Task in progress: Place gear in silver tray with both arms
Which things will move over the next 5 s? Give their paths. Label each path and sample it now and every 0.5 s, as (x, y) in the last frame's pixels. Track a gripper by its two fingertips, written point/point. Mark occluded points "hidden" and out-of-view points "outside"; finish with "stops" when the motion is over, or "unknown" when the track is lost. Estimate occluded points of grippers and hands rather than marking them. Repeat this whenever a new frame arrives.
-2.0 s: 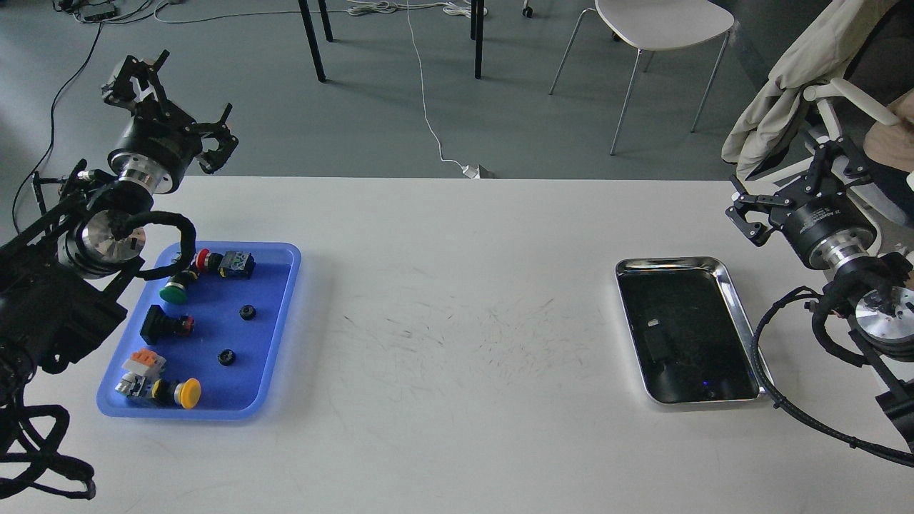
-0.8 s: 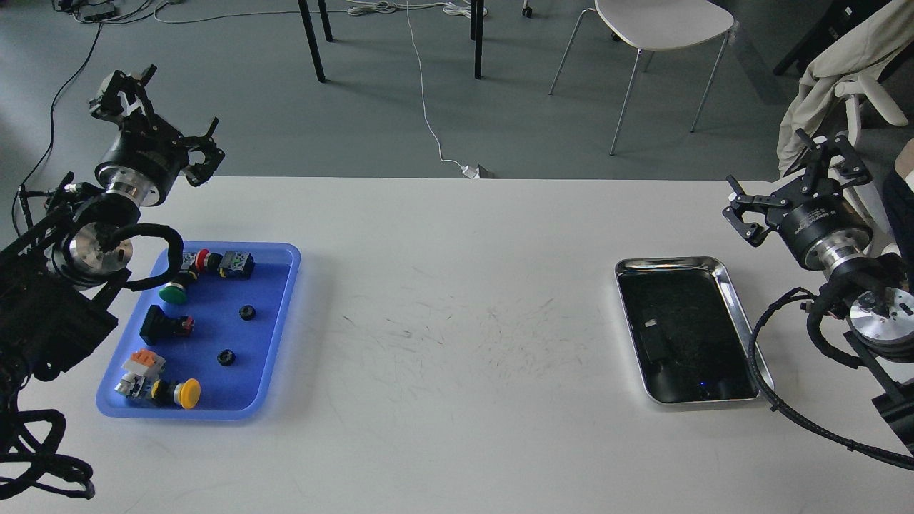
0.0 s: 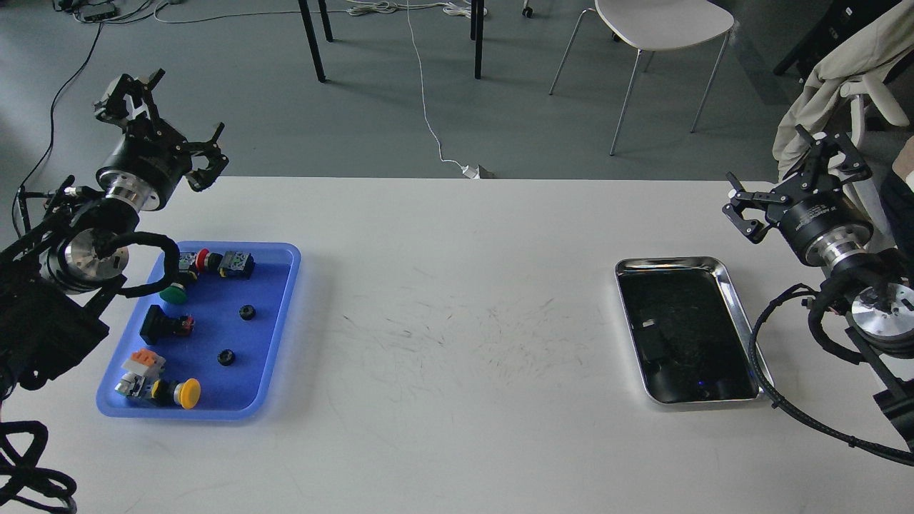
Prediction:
robot's left gripper: (158, 78)/(215, 125) (164, 73)/(220, 122) (177, 75)/(229, 127) (168, 69)/(217, 128) (208, 115)/(239, 178) (235, 145)/(237, 201) (269, 178)/(240, 198) (290, 259)/(248, 238) (273, 304)/(234, 267) (269, 309)/(230, 275) (268, 306)/(229, 274)
robot's right gripper: (799, 127)/(734, 170) (797, 128)/(733, 171) (796, 128)/(732, 171) (796, 129)/(732, 172) (794, 131)/(731, 175) (793, 132)/(730, 176) (802, 141)/(740, 184) (802, 144)/(740, 187) (802, 144)/(740, 187) (795, 149)/(735, 192) (793, 149)/(733, 193)

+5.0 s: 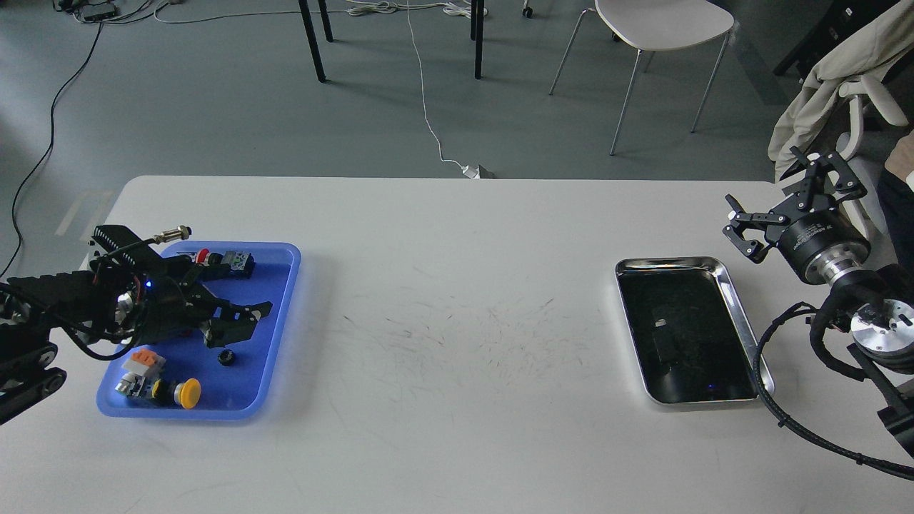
small black gear: hidden (247, 311) (247, 311) (247, 311) (248, 313) (246, 263) (360, 254) (507, 290) (555, 329) (528, 326) (545, 347)
robot's left gripper: (269, 307)/(230, 274) (260, 326)/(224, 295) (260, 322)/(233, 299) (255, 322)/(237, 308) (249, 323)/(242, 318) (245, 275)/(240, 271) (358, 254)/(353, 249) (524, 293)/(520, 288) (557, 332)/(552, 327) (531, 326)/(526, 321) (549, 350)/(542, 343)
robot's right gripper: (793, 149)/(733, 193) (794, 150)/(734, 193) (788, 153)/(730, 197) (788, 156)/(730, 199) (788, 156)/(729, 199) (788, 155)/(730, 198) (792, 150)/(733, 194) (821, 159)/(762, 203) (816, 169)/(761, 214) stops

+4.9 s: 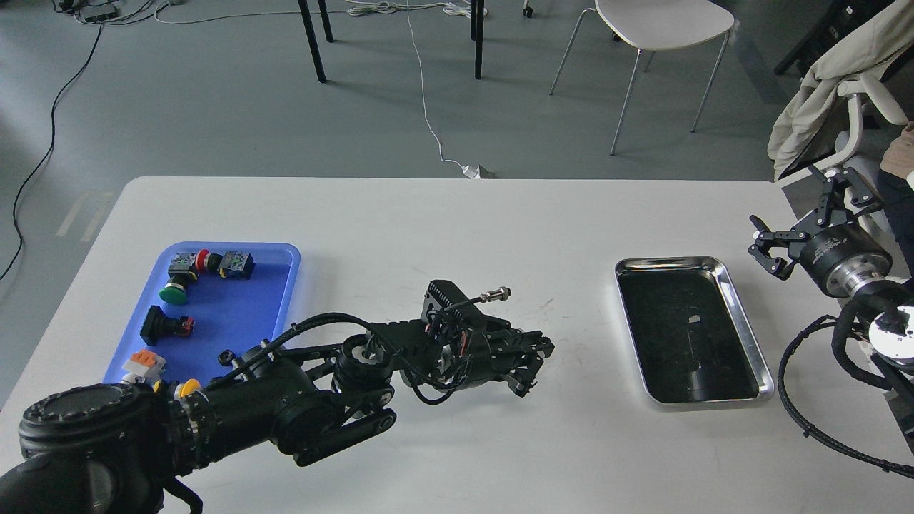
robot's left gripper: (549, 346)/(543, 340) (554, 369)/(531, 346) (584, 294)/(540, 272) (405, 71)/(386, 113) (236, 71)/(262, 130) (219, 102)/(248, 157) (214, 94)/(244, 149) stops
robot's right gripper: (812, 168)/(757, 213) (812, 167)/(757, 213) (793, 156)/(739, 203) (742, 139)/(707, 196) (596, 159)/(621, 202) (531, 275)/(582, 276) (531, 340)/(583, 327) (523, 363)/(572, 345) (514, 372)/(557, 353) (536, 369)/(560, 358) (550, 361)/(553, 360)

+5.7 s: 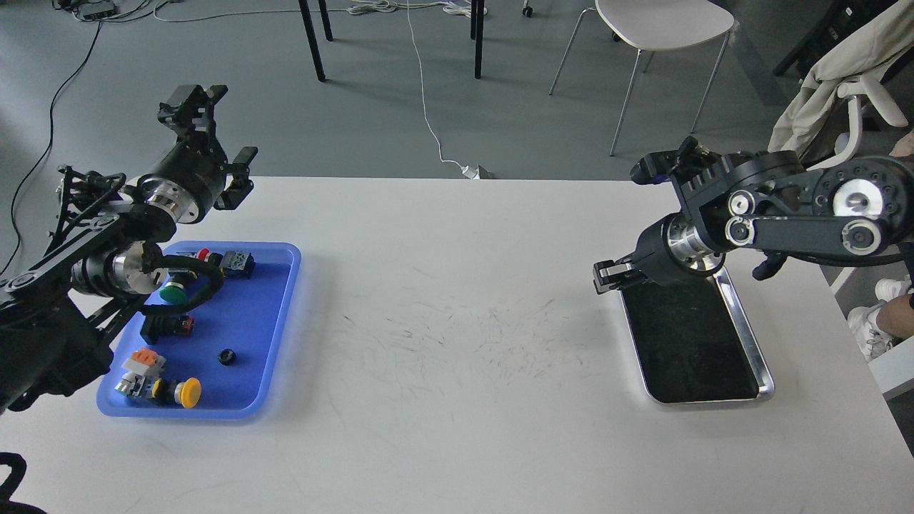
robot's left gripper: (219, 92)/(249, 147) (224, 91)/(255, 146) (224, 89)/(254, 145) (221, 88)/(252, 143) (220, 86)/(250, 141) (185, 74)/(219, 131) (137, 71)/(178, 129) (215, 153)/(200, 195) (293, 277)/(253, 262) (260, 335)/(222, 300) (243, 348)/(208, 317)
robot's right gripper: (598, 288)/(599, 288) (705, 271)/(706, 271) (669, 305)/(672, 305) (643, 297)/(695, 298) (688, 106)/(725, 142) (835, 19)/(780, 86) (794, 143)/(734, 188) (779, 149)/(723, 198) stops

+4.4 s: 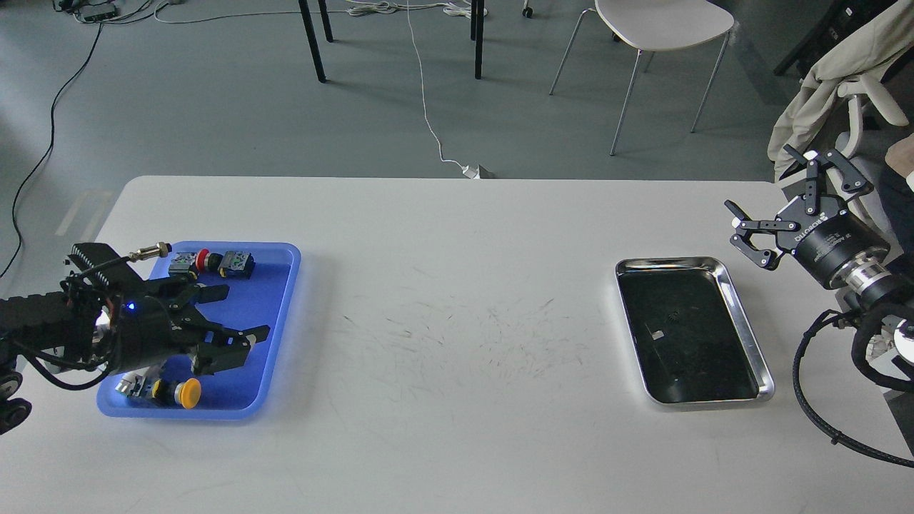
small black gear: hidden (227, 357) (227, 357) (227, 357) (228, 357) (238, 329) (312, 272) (482, 277) (537, 296) (534, 330) (545, 353)
robot's left gripper: (268, 329)/(230, 294) (244, 346)/(209, 313) (249, 359)/(218, 330) (241, 361)/(220, 341) (236, 363)/(226, 354) (232, 347)/(228, 344) (317, 255)/(313, 251) (491, 276)/(488, 272) (568, 296)/(565, 293) (534, 335)/(530, 332) (551, 350)/(547, 346)
robot's right gripper: (786, 148)/(731, 198) (783, 149)/(729, 200) (783, 149)/(729, 200) (783, 151)/(729, 202) (782, 152)/(729, 203) (781, 151)/(728, 202) (807, 147)/(752, 198) (839, 152)/(782, 202) stops

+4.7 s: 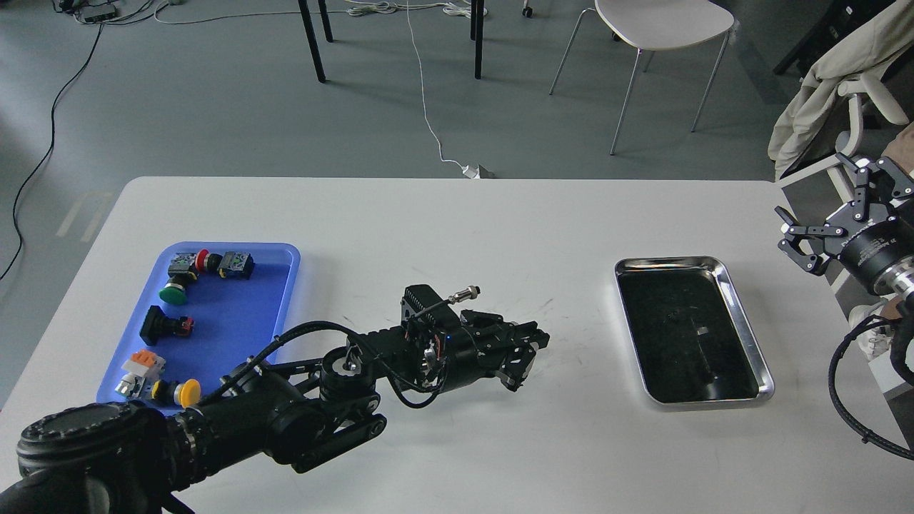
small black gear: (540, 338) (549, 366) (566, 383) (580, 384) stops
robot's left gripper: (543, 336)/(539, 333) (556, 367)/(546, 357) (578, 383)/(548, 356) (572, 191)/(530, 185) (387, 45)/(377, 94) (279, 72)/(295, 129) (272, 78)/(288, 134) stops
robot's right gripper: (839, 156)/(782, 205) (838, 156)/(781, 205) (838, 154)/(781, 203) (818, 132)/(762, 184) (688, 114)/(670, 178) (556, 251)/(597, 270) (548, 362)/(597, 348) (547, 373)/(593, 355) (554, 386)/(594, 368) (564, 386)/(586, 374) (570, 384)/(583, 376)

